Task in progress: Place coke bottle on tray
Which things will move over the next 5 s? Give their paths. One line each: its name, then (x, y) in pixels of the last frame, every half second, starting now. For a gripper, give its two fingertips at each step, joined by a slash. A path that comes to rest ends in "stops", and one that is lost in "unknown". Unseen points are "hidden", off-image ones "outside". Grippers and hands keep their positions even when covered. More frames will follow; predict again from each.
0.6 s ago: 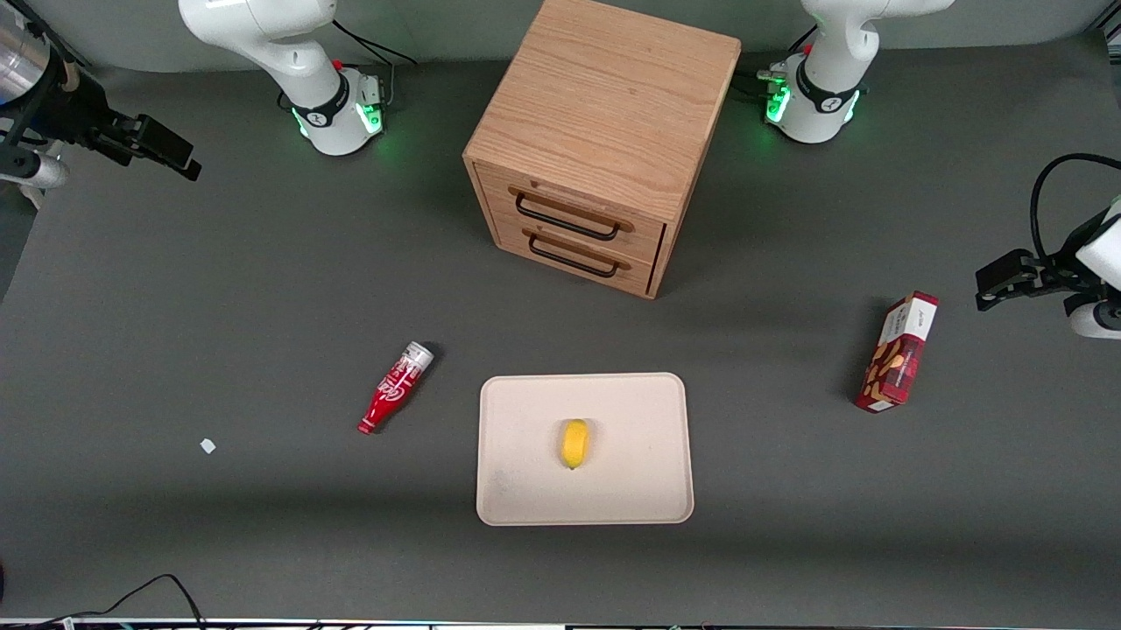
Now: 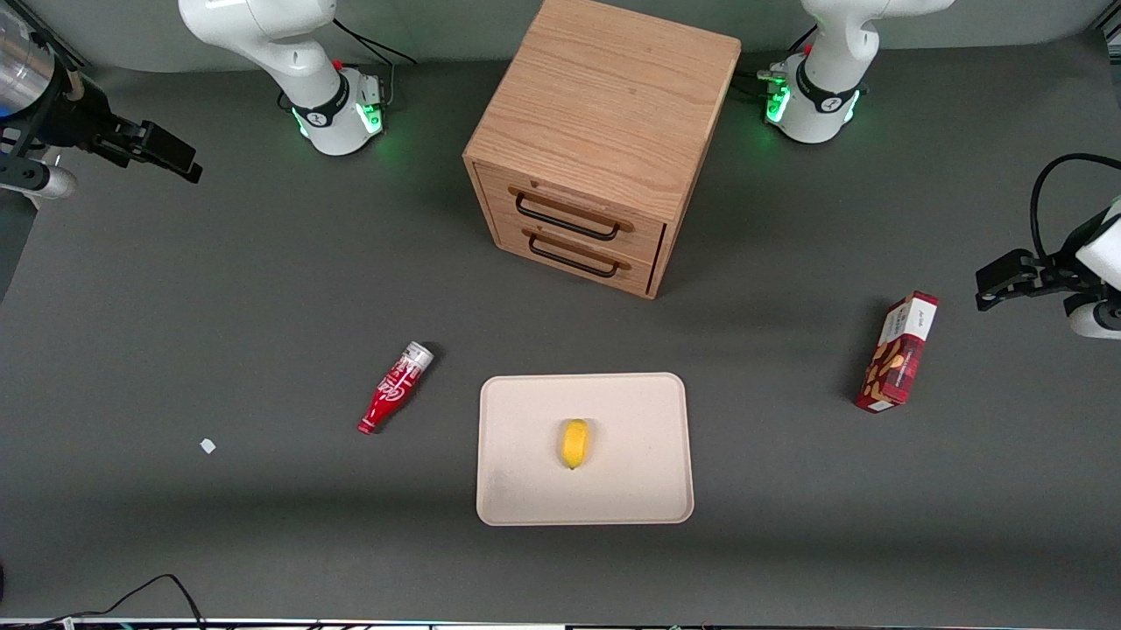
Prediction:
red coke bottle: (396, 387) (396, 387) (396, 387) (396, 387) (396, 387) (388, 382) (349, 356) (396, 357) (477, 416) (499, 437) (516, 442)
gripper: (132, 162)/(197, 176) (192, 206)/(253, 226) (328, 326)/(368, 362) (376, 362)/(407, 393) (386, 370)/(415, 398) (391, 374)/(411, 389) (324, 342)/(353, 356) (394, 340)/(429, 343) (474, 416)/(501, 418) (494, 430)/(520, 432) (485, 432)/(529, 437)

